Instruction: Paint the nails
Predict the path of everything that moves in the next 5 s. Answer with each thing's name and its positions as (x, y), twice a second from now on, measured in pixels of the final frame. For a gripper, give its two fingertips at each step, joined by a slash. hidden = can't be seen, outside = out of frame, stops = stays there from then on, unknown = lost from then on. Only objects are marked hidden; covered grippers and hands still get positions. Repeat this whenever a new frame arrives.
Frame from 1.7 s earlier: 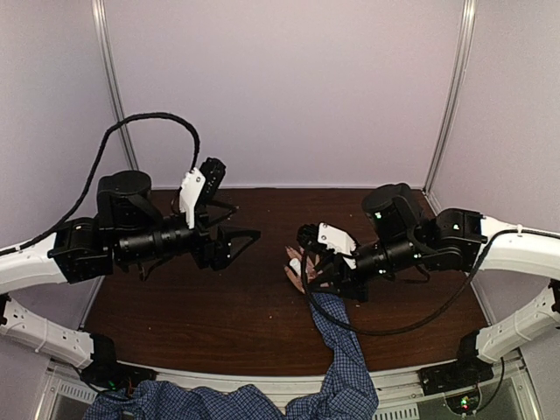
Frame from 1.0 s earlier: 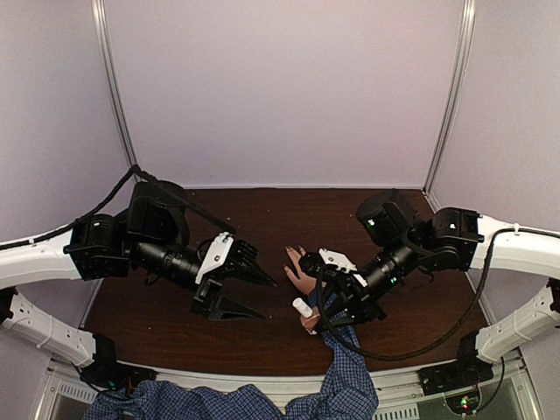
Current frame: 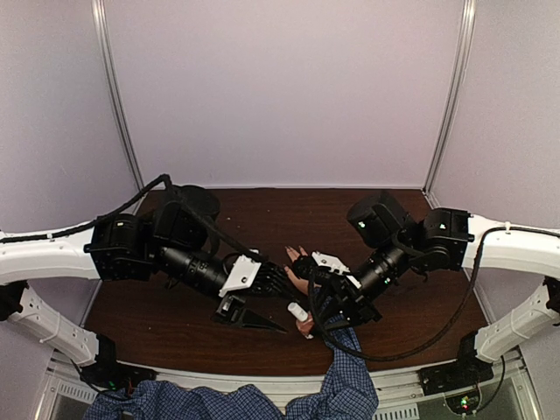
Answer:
pink nail polish bottle: (307, 326) (307, 328) (306, 330) (307, 326) (309, 322) (306, 326) (303, 331) (302, 326) (301, 321) (303, 315) (305, 308)
white brush cap: (298, 312) (298, 315) (297, 316) (297, 314) (297, 309) (294, 314) (291, 319) (290, 315) (288, 311) (289, 306) (290, 300)
robot's left gripper: (297, 303)/(286, 331) (302, 306)/(291, 333) (301, 310)/(296, 322) (299, 308)/(296, 318) (300, 301)/(291, 324) (293, 300)/(282, 330) (296, 316)/(290, 329) (294, 314)/(291, 323) (292, 308)/(289, 317) (292, 302)/(289, 311) (292, 296)/(290, 305)
robot's right gripper: (311, 332)/(308, 324) (311, 333)/(307, 325) (311, 335)/(307, 327) (311, 332)/(307, 324) (312, 328)/(308, 320) (309, 333)/(305, 326) (307, 338)/(303, 331) (306, 335)/(303, 327) (305, 334)/(298, 318) (302, 331)/(297, 318) (303, 321)/(300, 313)

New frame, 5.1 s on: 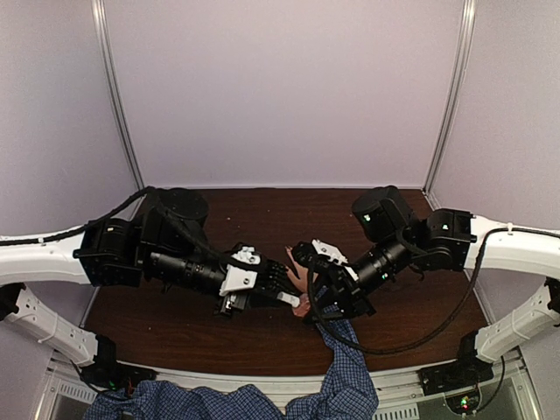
pink nail polish bottle: (305, 307) (307, 298) (316, 269) (317, 269) (314, 294) (308, 305) (307, 306) (307, 305) (310, 297) stops
white brush cap: (290, 299) (293, 291) (303, 262) (304, 261) (298, 287) (292, 298) (291, 299) (291, 298) (292, 289) (290, 286) (287, 284)
robot's left gripper: (292, 295)/(290, 304) (294, 286)/(294, 295) (300, 255)/(303, 262) (286, 236)/(298, 260) (282, 265)/(277, 302) (292, 291)/(283, 322) (294, 299)/(291, 309) (294, 296)/(292, 305) (294, 283)/(293, 292) (293, 282)/(292, 291) (289, 281)/(288, 290)
robot's right gripper: (304, 320)/(301, 312) (306, 310)/(305, 301) (311, 284)/(312, 274) (313, 281)/(314, 272) (309, 308)/(307, 299) (305, 320)/(302, 311) (305, 323)/(302, 315) (305, 320)/(303, 312) (309, 309)/(307, 301) stops

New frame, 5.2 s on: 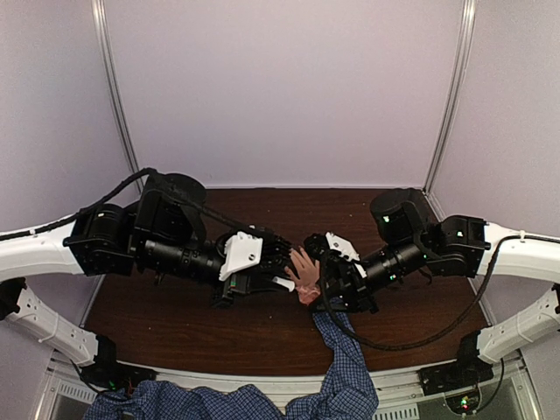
white brush cap: (285, 283) (284, 284) (283, 285) (281, 281) (276, 277) (276, 280) (278, 284) (278, 285) (280, 286) (282, 286) (278, 279)
robot's left gripper: (287, 280)/(286, 289) (286, 280)/(285, 289) (283, 281)/(282, 290) (282, 278)/(281, 286) (276, 271)/(276, 280) (274, 274)/(273, 283) (278, 281)/(277, 289) (278, 280)/(277, 289) (280, 283)/(279, 292) (283, 281)/(282, 290) (279, 275)/(278, 284)

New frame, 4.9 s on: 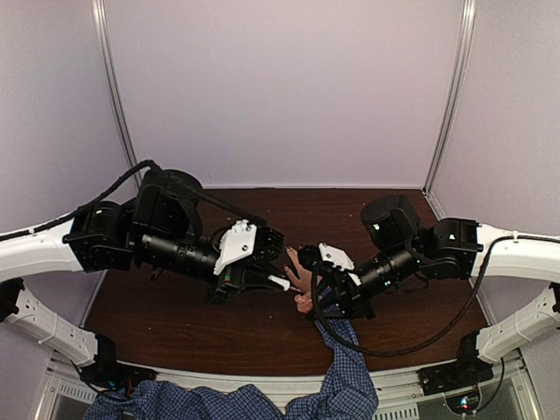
pink nail polish bottle: (305, 303) (328, 279) (348, 251) (351, 238) (342, 235) (330, 228) (327, 225) stops
white brush cap: (283, 283) (264, 265) (253, 262) (259, 264) (267, 264) (269, 258) (273, 262) stops
robot's left gripper: (282, 278)/(281, 287) (256, 256)/(257, 263) (242, 252)/(245, 255) (259, 264)/(261, 266) (264, 259)/(266, 261) (266, 254)/(267, 256) (270, 261)/(271, 263) (273, 261)/(274, 263) stops
robot's right gripper: (307, 318)/(305, 309) (320, 305)/(320, 297) (346, 264)/(349, 259) (346, 252)/(349, 249) (333, 246)/(336, 243) (324, 239)/(326, 236) (320, 238)/(322, 236) stops

